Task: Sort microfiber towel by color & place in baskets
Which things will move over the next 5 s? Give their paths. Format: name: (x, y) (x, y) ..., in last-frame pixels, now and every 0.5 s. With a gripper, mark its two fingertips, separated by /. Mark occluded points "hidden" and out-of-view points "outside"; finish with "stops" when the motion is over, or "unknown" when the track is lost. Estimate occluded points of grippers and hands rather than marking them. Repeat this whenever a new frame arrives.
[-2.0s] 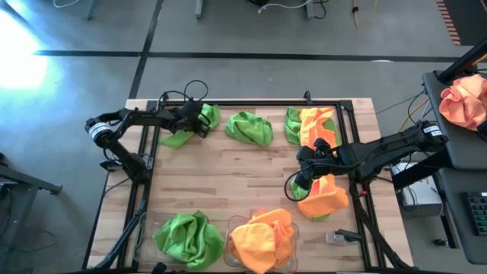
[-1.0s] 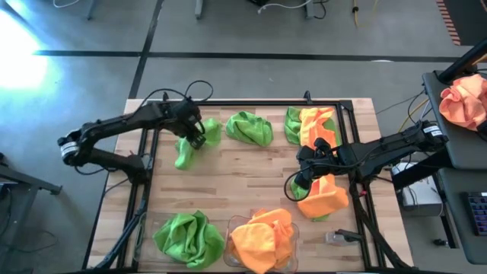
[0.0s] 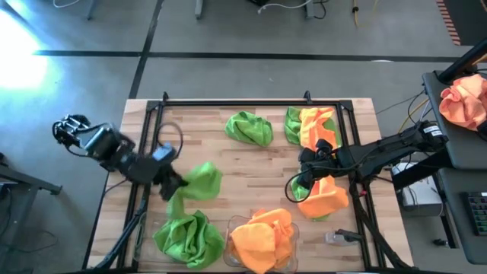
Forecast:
green microfiber towel: (195, 187) (181, 210) (168, 229) (165, 232) (163, 235) stops
robot's left gripper: (187, 182)/(187, 183) (174, 209)/(175, 211) (155, 237)/(156, 239) (158, 239)/(160, 241) (159, 236)/(162, 245) (185, 198)/(189, 208) (204, 150)/(207, 159) (236, 130)/(237, 139) (237, 121)/(239, 128) (246, 127)/(247, 134) (244, 122)/(246, 129)
robot's right gripper: (302, 163)/(302, 162) (301, 163)/(302, 163) (301, 163)/(301, 163) (300, 163)/(300, 163) (300, 163)/(300, 163) (299, 163)/(300, 163) (292, 161)/(292, 161) (294, 154)/(294, 154) stops

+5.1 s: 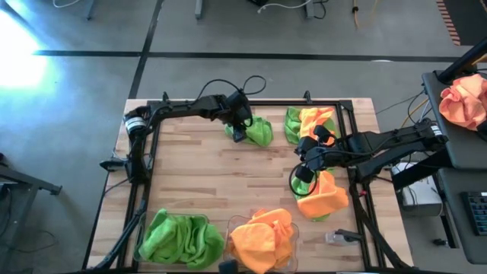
clear basket of orange towels: (262, 242) (262, 242) (264, 241) (270, 240) stops
robot's left gripper: (244, 122)/(246, 129) (236, 127)/(238, 134) (238, 127)/(240, 133) (246, 133)/(247, 139) (243, 139)/(244, 145) (242, 129)/(243, 136) (250, 129)/(251, 136) (253, 130)/(253, 137) (252, 130)/(252, 137) (249, 135)/(249, 135) (247, 132)/(247, 132)

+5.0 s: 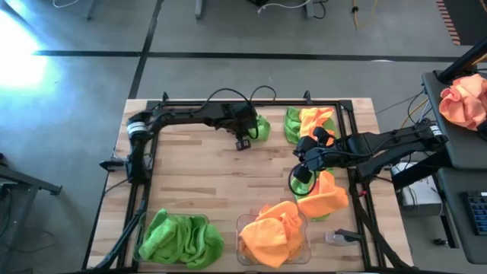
green microfiber towel: (253, 126) (253, 140) (230, 173) (214, 193) (199, 228) (190, 230) (187, 231) (186, 231) stops
robot's left gripper: (247, 132)/(247, 132) (245, 133)/(245, 133) (220, 147)/(220, 147) (200, 187)/(200, 187) (170, 219)/(170, 219) (151, 228)/(151, 228) (148, 222)/(148, 222) (144, 229)/(144, 229) (147, 233)/(149, 239) (153, 221)/(157, 226) (145, 231)/(151, 235)
robot's right gripper: (294, 153)/(294, 152) (295, 154)/(295, 154) (298, 158)/(299, 157) (300, 158)/(300, 158) stops

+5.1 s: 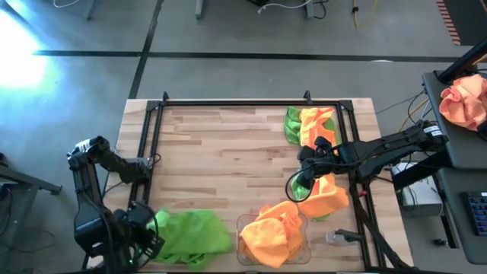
robot's left gripper: (147, 231)/(153, 235) (162, 225)/(167, 229) (191, 186)/(194, 193) (204, 156)/(207, 164) (228, 147)/(229, 154) (236, 132)/(237, 139) (247, 125)/(248, 132) (243, 113)/(245, 120) (240, 107)/(243, 113) stops
robot's right gripper: (300, 162)/(300, 161) (300, 162)/(300, 161) (300, 162)/(300, 161) (294, 155)/(294, 154) (308, 148)/(308, 147) (317, 146)/(317, 145) (329, 152)/(330, 151) (337, 158)/(338, 157) (331, 153)/(331, 152) (333, 164)/(333, 163) (333, 175)/(333, 174)

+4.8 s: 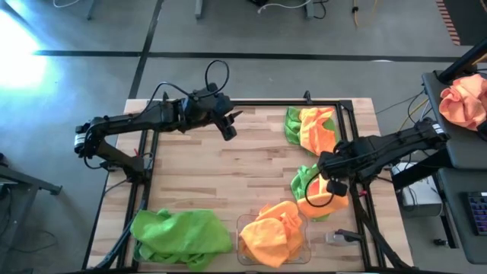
robot's left gripper: (239, 105)/(242, 111) (237, 105)/(239, 112) (236, 106)/(239, 112) (235, 107)/(238, 113) (235, 107)/(238, 114) (235, 107)/(237, 114) (235, 107)/(238, 113) (235, 107)/(238, 113) (234, 105)/(236, 111) (230, 98)/(233, 104) (227, 95)/(230, 101)
robot's right gripper: (333, 174)/(333, 173) (334, 182)/(334, 181) (328, 177)/(328, 176) (327, 184)/(327, 182) (322, 184)/(323, 183) (321, 187)/(322, 185) (320, 185)/(320, 181) (323, 185)/(323, 179) (327, 185)/(330, 179) (330, 188)/(334, 182) (327, 193)/(329, 190)

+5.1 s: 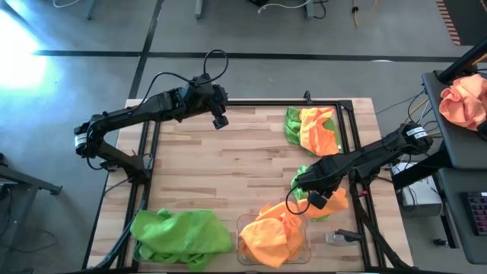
orange microfiber towel: (323, 198) (323, 198) (315, 188) (307, 178) (299, 167) (292, 207) (283, 218) (279, 226) (274, 235) stops
robot's left gripper: (227, 95)/(230, 101) (227, 95)/(230, 101) (227, 99)/(230, 104) (233, 112)/(237, 116) (233, 114)/(237, 118) (238, 123)/(242, 127) (241, 130)/(245, 135) (241, 131)/(244, 136) (242, 134)/(245, 139) (243, 136)/(245, 141) (243, 138)/(246, 143)
robot's right gripper: (327, 194)/(328, 191) (326, 193)/(326, 193) (317, 177)/(317, 177) (307, 159)/(307, 159) (303, 161)/(303, 161) (303, 191)/(303, 191) (295, 208)/(295, 208) (285, 233)/(285, 233) (280, 235)/(280, 235) (278, 236)/(278, 233) (280, 237)/(280, 231)

